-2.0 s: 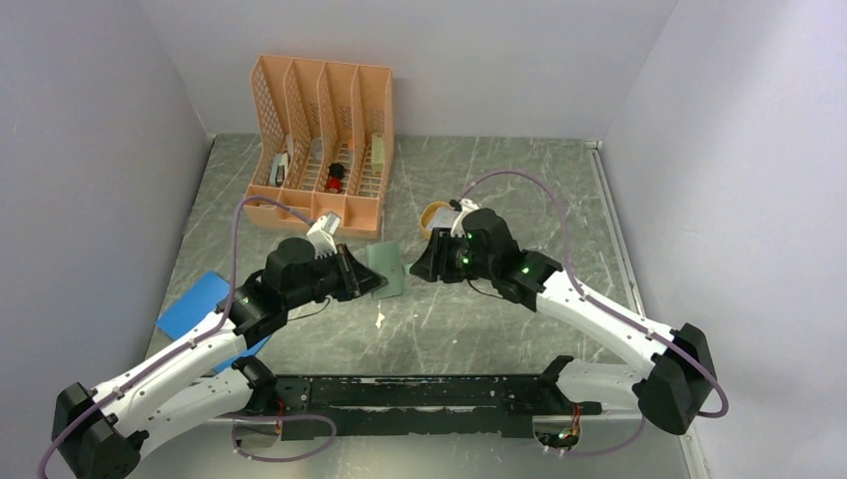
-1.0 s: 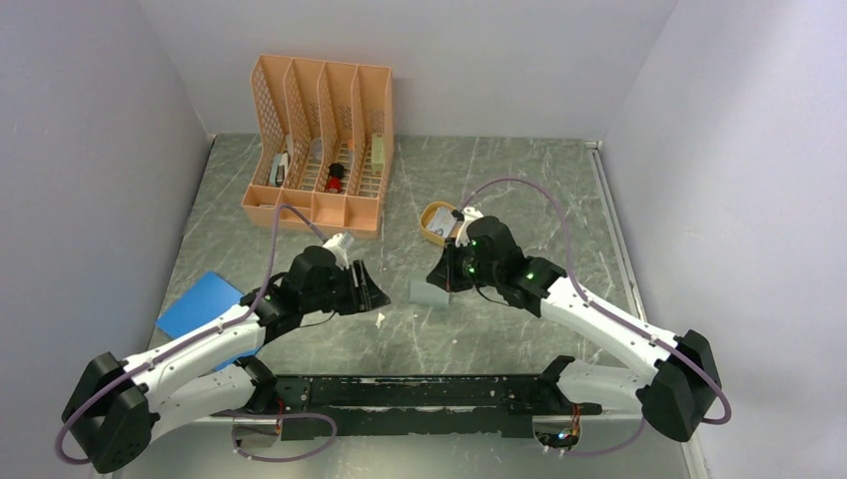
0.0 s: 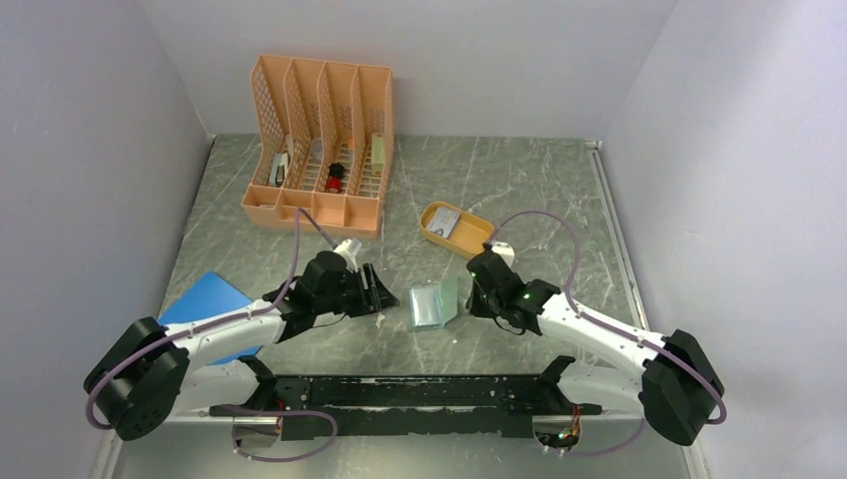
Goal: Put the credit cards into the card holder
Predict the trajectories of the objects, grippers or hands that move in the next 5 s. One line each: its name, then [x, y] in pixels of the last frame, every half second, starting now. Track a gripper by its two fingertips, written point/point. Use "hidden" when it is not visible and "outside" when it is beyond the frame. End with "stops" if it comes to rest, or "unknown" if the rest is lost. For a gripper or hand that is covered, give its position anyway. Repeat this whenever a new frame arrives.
robot's left gripper: [382, 306]/[398, 302] [397, 307]/[411, 305] [411, 300]/[424, 299] [411, 307]/[428, 306] [421, 310]/[428, 310] [427, 311]/[427, 311] [429, 311]/[429, 311] [430, 311]/[430, 311] [430, 305]/[438, 305] [420, 303]/[432, 303] [415, 300]/[430, 298]
robot's right gripper: [470, 304]/[471, 304] [482, 313]/[483, 313] [479, 310]/[480, 310] [478, 309]/[479, 310] [473, 308]/[474, 308] [467, 307]/[482, 310] [457, 270]/[470, 272] [456, 300]/[460, 300] [458, 299]/[460, 300] [452, 294]/[453, 295] [443, 292]/[443, 293]

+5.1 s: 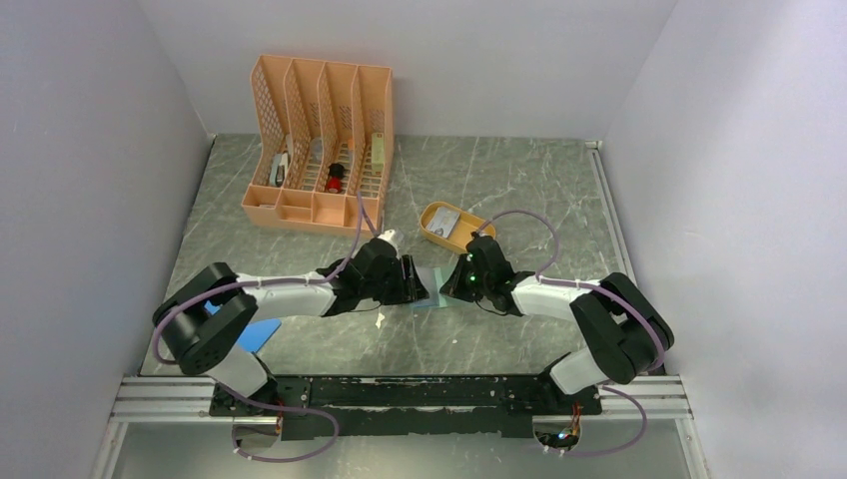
green card holder: [430, 288] [428, 289] [424, 290] [432, 293] [452, 299] [443, 299] [433, 298] [425, 297] stops
robot's left gripper: [411, 297]/[428, 295] [406, 298]/[424, 295] [414, 297]/[431, 295] [432, 299]/[440, 298] [432, 300]/[438, 299] [434, 298]/[440, 297] [405, 288]/[417, 286] [376, 293]/[391, 289] [390, 290]/[395, 288] [404, 292]/[406, 292] [401, 298]/[403, 298]
robot's right gripper: [443, 293]/[443, 293] [437, 294]/[438, 294] [437, 294]/[438, 294] [436, 293]/[438, 294] [450, 302]/[460, 305] [452, 298]/[469, 302] [434, 297]/[449, 301] [418, 298]/[428, 300] [415, 298]/[424, 300] [412, 297]/[420, 299] [415, 300]/[428, 303]

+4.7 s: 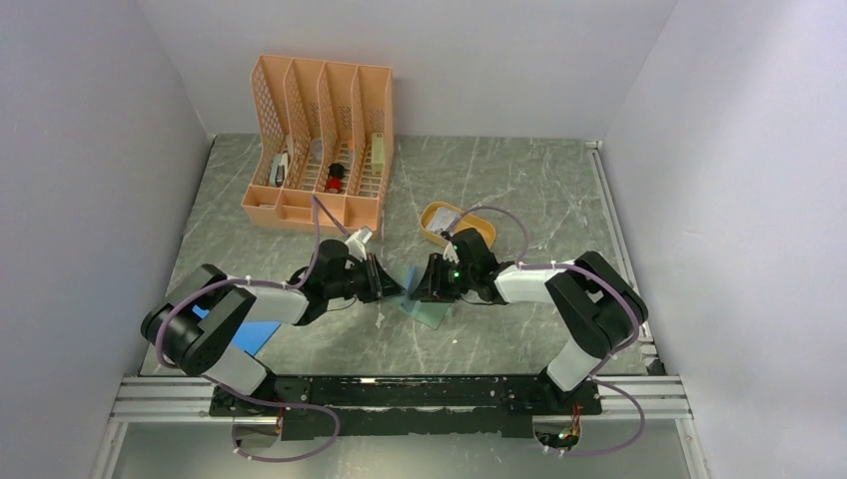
green card holder: [421, 298] [418, 297] [399, 307] [393, 312] [394, 315] [394, 317] stops
robot's left gripper: [405, 293]/[406, 293] [398, 292]/[399, 292] [374, 298]/[375, 298] [375, 307]/[377, 307] [376, 306]/[378, 306] [377, 307]/[378, 307] [378, 306]/[379, 306] [375, 303]/[384, 304] [374, 303]/[384, 304] [397, 311]/[401, 312] [396, 316]/[399, 317]
robot's right gripper: [412, 297]/[420, 299] [417, 296]/[431, 298] [410, 290]/[425, 294] [380, 289]/[398, 295] [379, 291]/[394, 297] [382, 292]/[386, 294] [388, 294]/[391, 295] [405, 303]/[405, 303] [417, 311]/[418, 311] [421, 311]/[425, 311] [426, 311]/[438, 312]

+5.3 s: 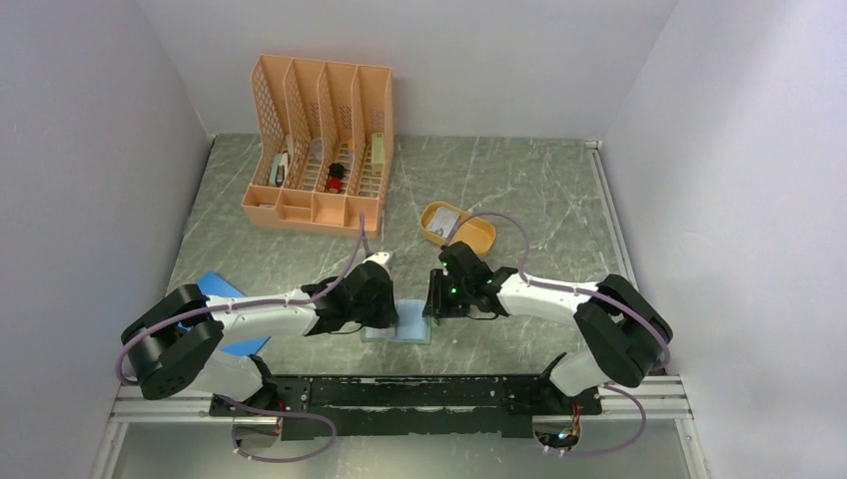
robot's left gripper: [394, 318]/[398, 319] [394, 316]/[397, 316] [383, 309]/[387, 310] [374, 320]/[377, 320] [374, 320]/[377, 320] [375, 320]/[378, 320] [375, 320]/[378, 320] [375, 320]/[378, 320] [375, 319]/[378, 320] [372, 321]/[375, 321] [361, 320]/[365, 320]
robot's right gripper: [424, 314]/[436, 314] [424, 310]/[435, 310] [405, 308]/[415, 309] [404, 314]/[414, 315] [402, 314]/[412, 316] [397, 316]/[407, 317] [395, 312]/[404, 313] [391, 311]/[403, 313] [387, 311]/[401, 314] [390, 311]/[403, 314] [402, 313]/[416, 315]

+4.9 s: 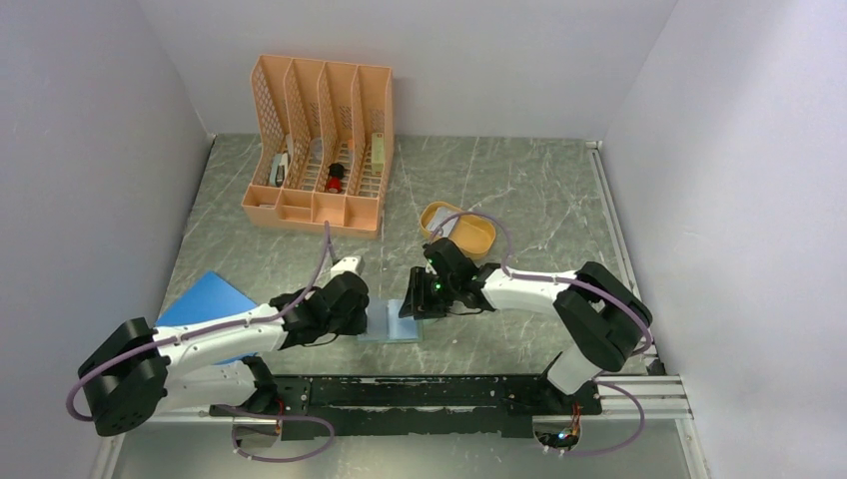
silver credit card: [445, 222] [445, 222] [445, 222] [445, 222] [445, 222] [446, 223] [447, 224] [446, 222] [445, 216] [443, 201] [416, 269]
robot's left gripper: [363, 321]/[367, 321] [359, 301]/[368, 301] [362, 283]/[387, 284] [355, 282]/[382, 286] [350, 284]/[377, 288] [350, 285]/[377, 289] [350, 285]/[377, 289] [349, 285]/[376, 289] [346, 286]/[373, 289] [338, 283]/[365, 284] [336, 292]/[364, 292]
robot's right gripper: [400, 314]/[414, 316] [393, 301]/[405, 300] [437, 196]/[453, 203] [441, 219]/[462, 233] [445, 220]/[459, 232] [449, 223]/[458, 231] [455, 225]/[460, 230] [457, 221]/[457, 221] [455, 211]/[455, 212] [450, 196]/[450, 196] [415, 243]/[415, 243]

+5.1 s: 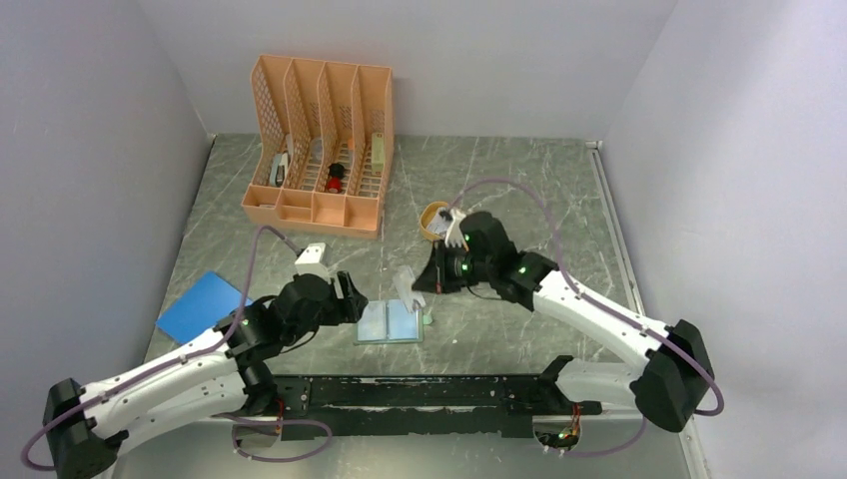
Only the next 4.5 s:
silver credit card: [409, 288] [408, 314] [401, 319] [397, 322] [394, 321] [391, 319] [389, 318] [385, 318] stops
robot's left gripper: [339, 299]/[366, 298] [346, 309]/[361, 307] [342, 322]/[344, 322] [343, 325]/[344, 325] stops
robot's right gripper: [414, 286]/[414, 286] [409, 310]/[409, 310] [403, 315]/[403, 316] [400, 319]/[400, 319] [396, 315]/[396, 315] [393, 316]/[393, 317] [391, 316]/[392, 316] [389, 315]/[389, 315] [384, 317]/[389, 318] [377, 318]/[389, 320]

